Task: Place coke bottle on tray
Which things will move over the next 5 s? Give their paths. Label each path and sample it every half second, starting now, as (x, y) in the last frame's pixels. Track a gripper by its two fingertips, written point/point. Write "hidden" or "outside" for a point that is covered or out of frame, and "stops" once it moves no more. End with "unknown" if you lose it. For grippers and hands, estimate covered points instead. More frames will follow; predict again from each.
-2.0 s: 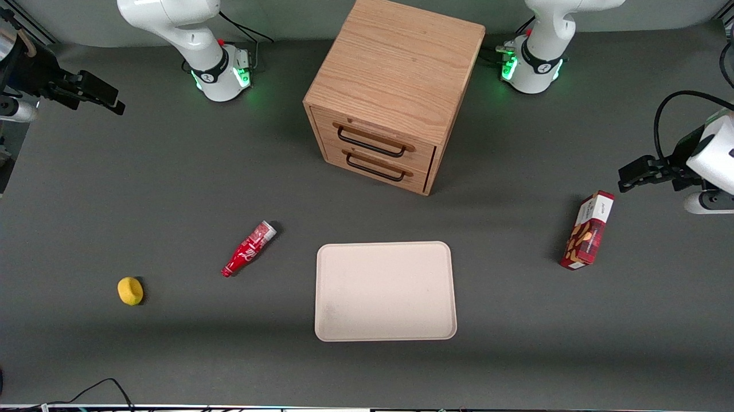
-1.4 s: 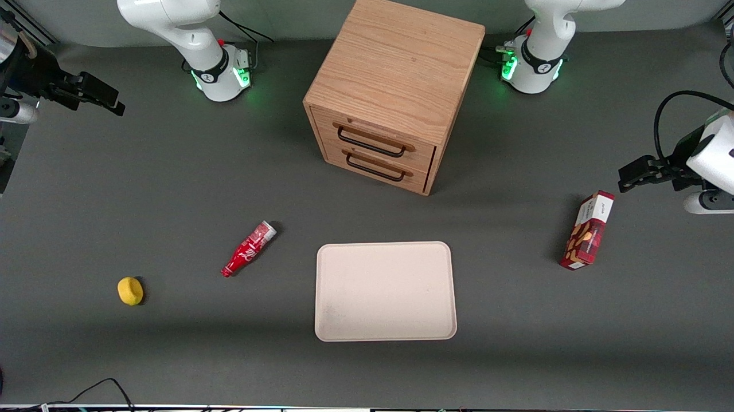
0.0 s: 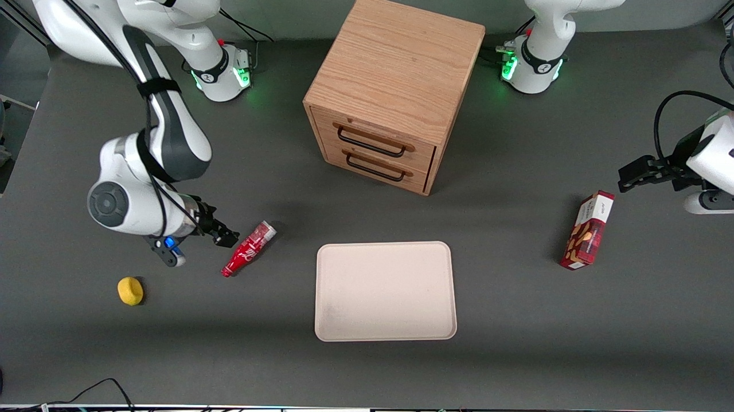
red coke bottle: (250, 248) (250, 248) (250, 248) (251, 248) (251, 246) (237, 235) (273, 246) (309, 258) (316, 266) (318, 273) (321, 279)
gripper: (214, 211)/(236, 235) (231, 231)/(249, 253) (242, 236)/(260, 257) (252, 242)/(263, 253) (252, 240)/(263, 251) (238, 227)/(253, 238) (270, 225)/(290, 230) (308, 253)/(327, 255) (313, 261)/(330, 263) (310, 267)/(327, 268) (314, 278)/(331, 277)

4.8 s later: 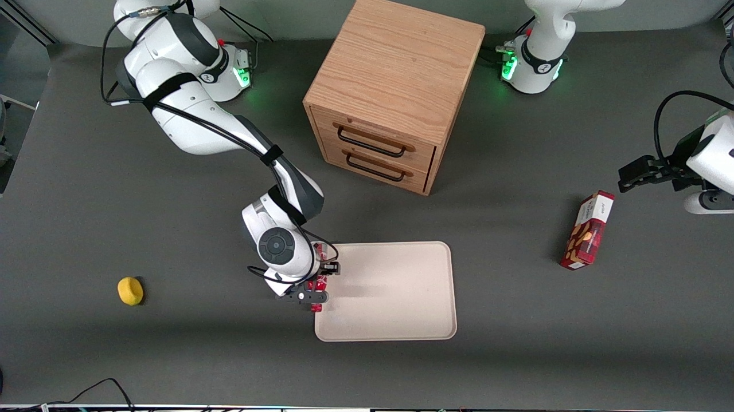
red coke bottle: (319, 277) (324, 282) (328, 286) (332, 285) stops
gripper: (312, 273)/(329, 273) (315, 281)/(332, 281) (324, 284)/(340, 283) (325, 284)/(341, 283) (321, 281)/(350, 280) (321, 281)/(350, 280) (321, 283)/(351, 282) (303, 285)/(337, 285) (213, 237)/(255, 243) (117, 130)/(165, 142) (83, 102)/(120, 114)

